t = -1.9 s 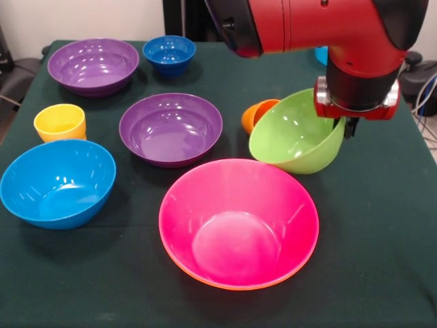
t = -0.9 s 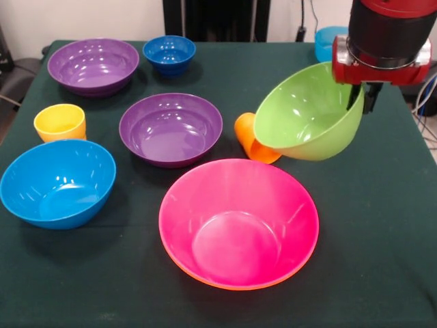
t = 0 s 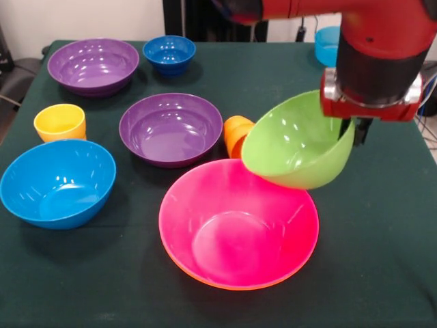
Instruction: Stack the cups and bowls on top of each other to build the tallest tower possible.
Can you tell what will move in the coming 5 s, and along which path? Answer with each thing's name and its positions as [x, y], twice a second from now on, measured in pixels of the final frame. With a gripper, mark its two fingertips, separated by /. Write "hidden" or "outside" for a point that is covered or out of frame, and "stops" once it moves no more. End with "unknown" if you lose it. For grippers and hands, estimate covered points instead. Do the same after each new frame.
green bowl: [298, 140] [294, 139] [289, 141] [285, 148] [274, 162] [258, 174] [244, 185] [243, 199] [247, 206] [252, 208] [254, 212]
gripper: [356, 141]/[356, 141] [346, 159]/[346, 159] [341, 164]/[341, 164] [338, 169]/[338, 169] [332, 175]/[332, 175] [314, 177]/[314, 177] [300, 188]/[300, 188] [294, 198]/[294, 198] [307, 201]/[277, 198] [311, 209]/[280, 206] [317, 202]/[286, 201]

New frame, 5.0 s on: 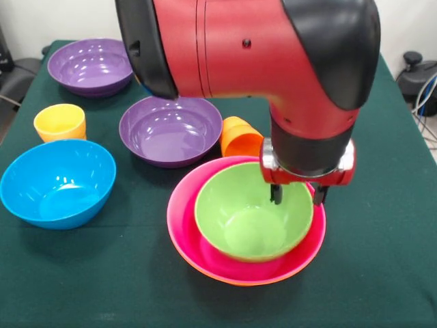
gripper: [316, 203]/[285, 202] [333, 159]/[301, 159] [343, 149]/[309, 150] [348, 138]/[316, 139] [355, 117]/[324, 120] [365, 114]/[333, 117] [394, 107]/[359, 110] [402, 118]/[365, 120] [394, 117]/[357, 119] [381, 118]/[345, 120] [349, 127]/[319, 128]

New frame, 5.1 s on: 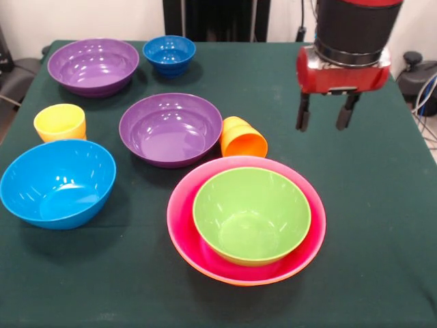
gripper: [344, 128]/[315, 129] [305, 117]/[279, 117] [283, 84]/[260, 82] [271, 52]/[249, 49] [263, 45]/[241, 42] [264, 47]/[242, 44] [272, 56]/[252, 51] [270, 61]/[250, 55] [275, 62]/[255, 58] [284, 63]/[264, 60] [303, 44]/[283, 41]

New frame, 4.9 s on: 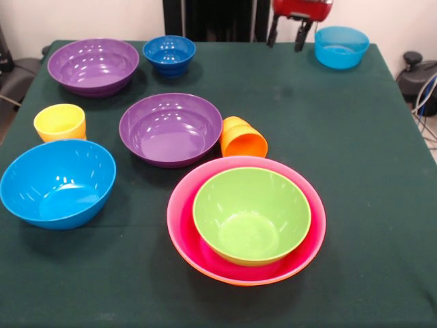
gripper: [298, 49]/[277, 46] [322, 31]/[300, 29] [340, 24]/[316, 22] [347, 30]/[322, 29] [339, 26]/[315, 24] [324, 24]/[301, 22] [320, 27]/[299, 25] [329, 20]/[309, 18] [323, 16]/[304, 14] [313, 26]/[295, 24] [314, 25]/[295, 23]

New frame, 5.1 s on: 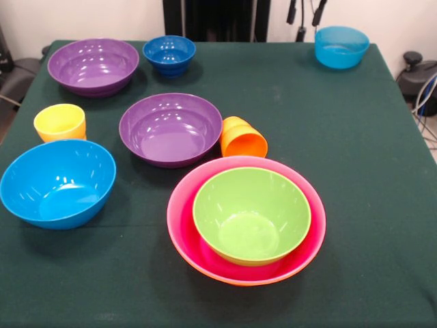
gripper: [315, 25]/[296, 23] [322, 22]/[303, 21] [325, 23]/[306, 22] [320, 26]/[301, 26] [317, 29]/[299, 28] [320, 32]/[301, 31] [332, 34]/[313, 34] [338, 37]/[319, 37] [328, 38]/[309, 37] [318, 37]/[300, 36] [317, 37]/[299, 36]

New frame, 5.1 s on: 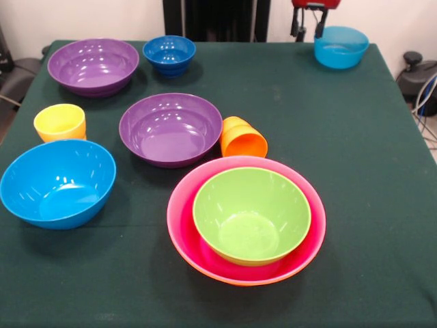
translucent light blue bowl: [341, 47] [341, 47] [341, 47] [341, 47] [341, 47] [341, 47] [337, 41] [331, 32] [331, 26] [336, 32] [341, 36]
gripper: [317, 37]/[299, 36] [317, 37]/[299, 36] [318, 38]/[300, 36] [323, 38]/[304, 37] [334, 39]/[314, 38] [329, 42]/[311, 42] [322, 42]/[304, 41] [321, 43]/[304, 42] [320, 43]/[305, 43] [319, 43]/[310, 43] [322, 40]/[322, 40]

